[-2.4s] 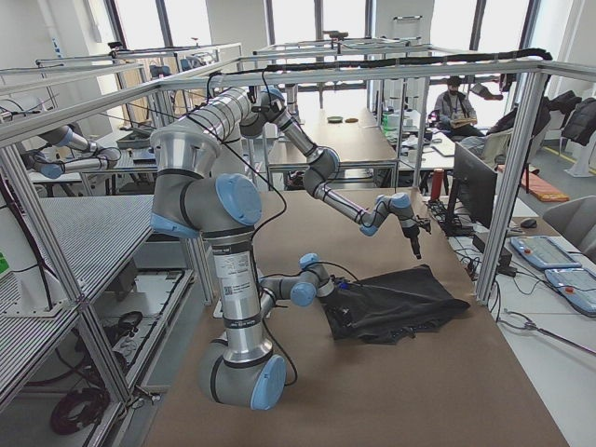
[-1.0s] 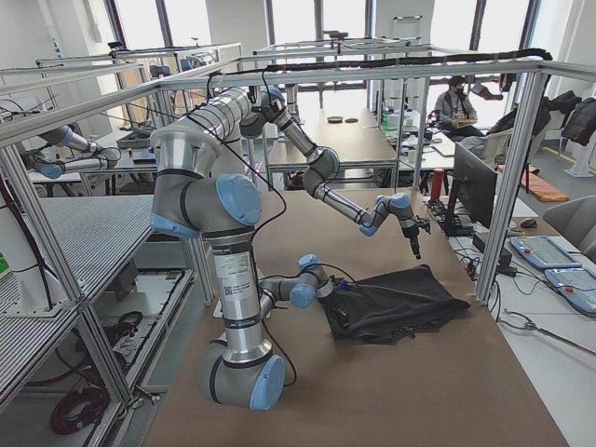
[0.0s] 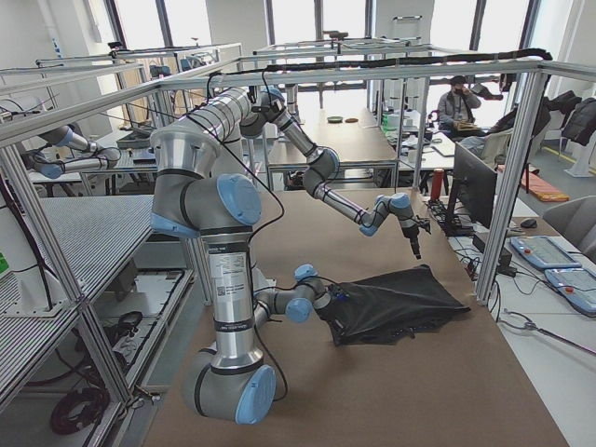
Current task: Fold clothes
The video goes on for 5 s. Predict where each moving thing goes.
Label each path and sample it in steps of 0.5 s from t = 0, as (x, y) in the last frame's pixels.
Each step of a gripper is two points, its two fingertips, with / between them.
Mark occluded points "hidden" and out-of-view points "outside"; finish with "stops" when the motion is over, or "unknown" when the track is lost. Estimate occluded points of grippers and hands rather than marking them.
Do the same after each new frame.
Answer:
black garment: (390, 305) (382, 308) (375, 311) stops
left gripper: (340, 334)/(343, 332) (322, 330)/(325, 328) (304, 327)/(307, 325) (303, 324)/(308, 321) (311, 322)/(317, 319) (323, 319)/(329, 318) stops
right gripper: (417, 259)/(421, 257) (416, 259)/(420, 257) (415, 259)/(419, 257) (415, 260)/(418, 258) (398, 259)/(403, 258) (373, 258)/(379, 258) (338, 261)/(345, 261) (321, 265)/(328, 265) (311, 268)/(318, 268) (301, 271)/(308, 271) (300, 272)/(307, 272)

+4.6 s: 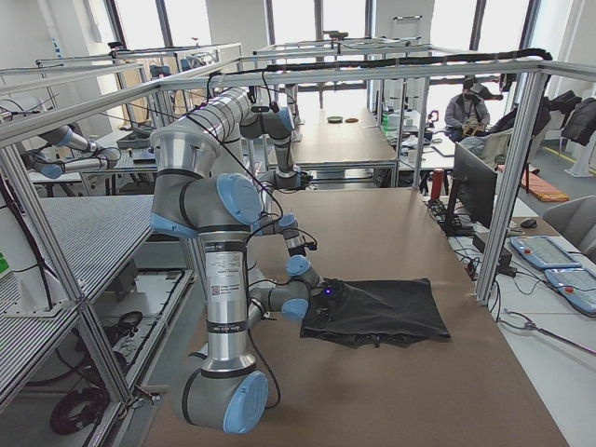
left gripper: (325, 320)/(332, 320) (325, 321)/(332, 321) (322, 329)/(329, 328) (318, 336)/(324, 335) (310, 342)/(315, 340) (308, 339)/(312, 338) (309, 333)/(312, 332) (303, 317)/(306, 316) (313, 308)/(316, 307) (330, 305)/(333, 304) (359, 313)/(361, 312)
right gripper: (300, 271)/(307, 271) (300, 273)/(307, 273) (301, 275)/(308, 274) (302, 277)/(308, 276) (304, 278)/(307, 277) (305, 277)/(308, 276) (305, 275)/(308, 274) (302, 263)/(305, 262) (320, 251)/(323, 250) (344, 243)/(348, 242) (379, 252)/(382, 251)

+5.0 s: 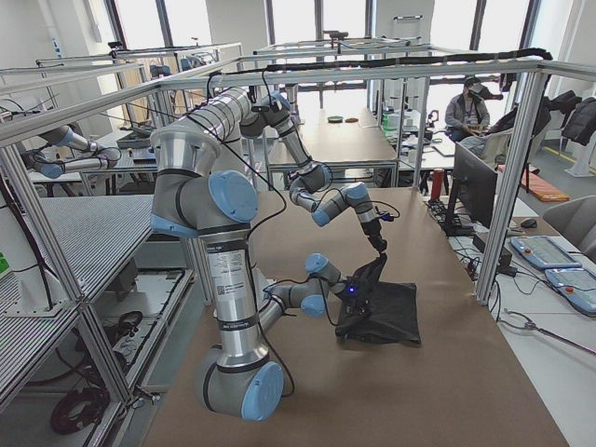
black garment: (378, 308) (382, 311) (386, 314) (386, 314) (386, 314) (386, 314) (386, 314) (386, 315) (387, 317) stops
left gripper: (360, 314)/(363, 313) (370, 316)/(375, 315) (378, 318)/(385, 316) (368, 317)/(375, 315) (370, 318)/(377, 315) (379, 320)/(386, 317) (387, 321)/(394, 319) (394, 327)/(401, 324) (398, 336)/(405, 334) (403, 346)/(409, 344) (418, 369)/(424, 367)
right gripper: (381, 252)/(385, 251) (392, 263)/(397, 262) (402, 273)/(408, 272) (404, 271)/(409, 271) (404, 271)/(409, 270) (404, 271)/(409, 270) (404, 271)/(409, 270) (402, 268)/(406, 267) (397, 264)/(401, 262) (393, 259)/(397, 257) (386, 243)/(389, 242)

